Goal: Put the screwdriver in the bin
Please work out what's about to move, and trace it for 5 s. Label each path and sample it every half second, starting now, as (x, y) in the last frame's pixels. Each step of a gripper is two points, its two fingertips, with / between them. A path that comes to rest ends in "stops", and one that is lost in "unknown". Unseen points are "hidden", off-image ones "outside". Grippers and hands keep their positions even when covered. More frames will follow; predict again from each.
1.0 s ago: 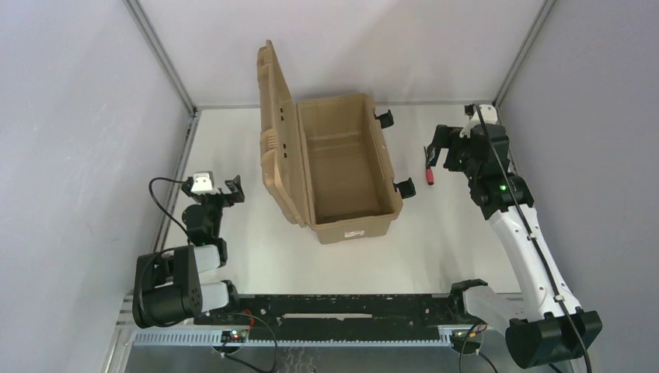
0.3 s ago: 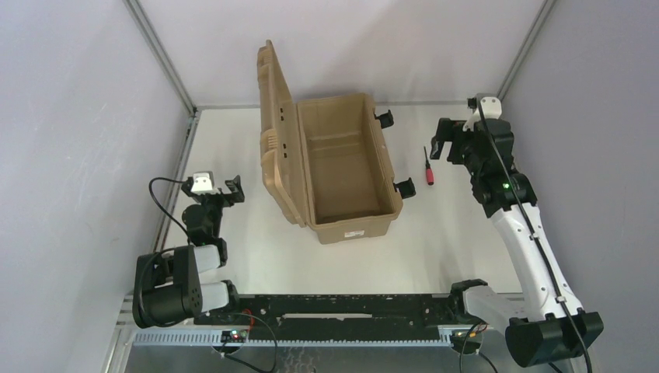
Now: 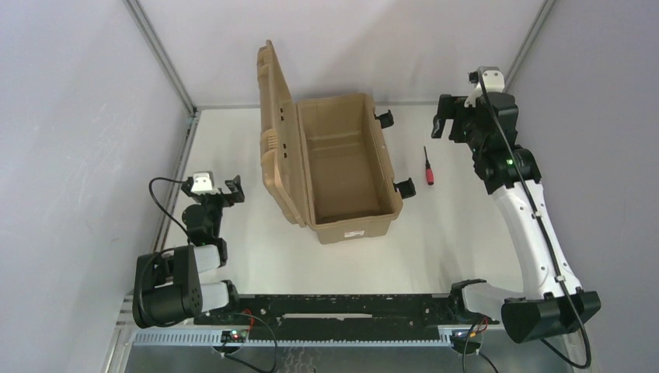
red-handled screwdriver: (428, 168) (428, 168) (428, 168) (428, 168) (428, 168) (429, 168) (430, 168) (429, 165) (417, 145) (414, 108) (406, 86)
right gripper: (436, 137)/(454, 140) (426, 113)/(447, 115) (426, 133)/(450, 134) (423, 162)/(446, 163) (425, 171)/(444, 172) (426, 176)/(438, 177) (427, 178)/(435, 178) (426, 174)/(432, 176) (414, 153)/(419, 158) (410, 116)/(416, 123) (401, 95)/(407, 102)

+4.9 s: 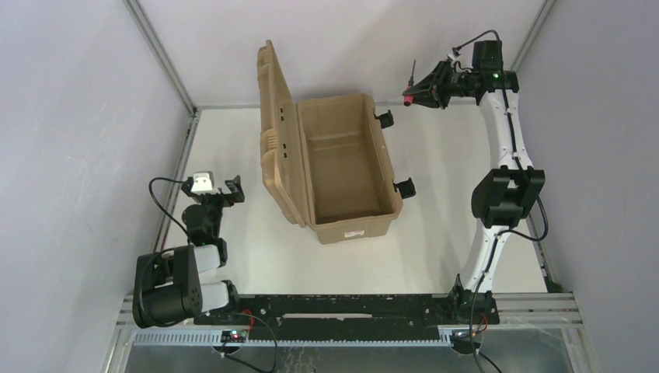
red-handled screwdriver: (410, 86) (379, 91) (354, 123) (343, 153) (344, 165) (344, 172) stops
right gripper: (405, 94)/(411, 101) (372, 101)/(379, 107) (348, 134)/(356, 136) (340, 163)/(348, 163) (341, 174)/(350, 174) (341, 180)/(351, 180) (335, 173)/(352, 172) (332, 144)/(352, 142) (354, 111)/(376, 109) (394, 109)/(416, 109) (412, 137)/(433, 137)

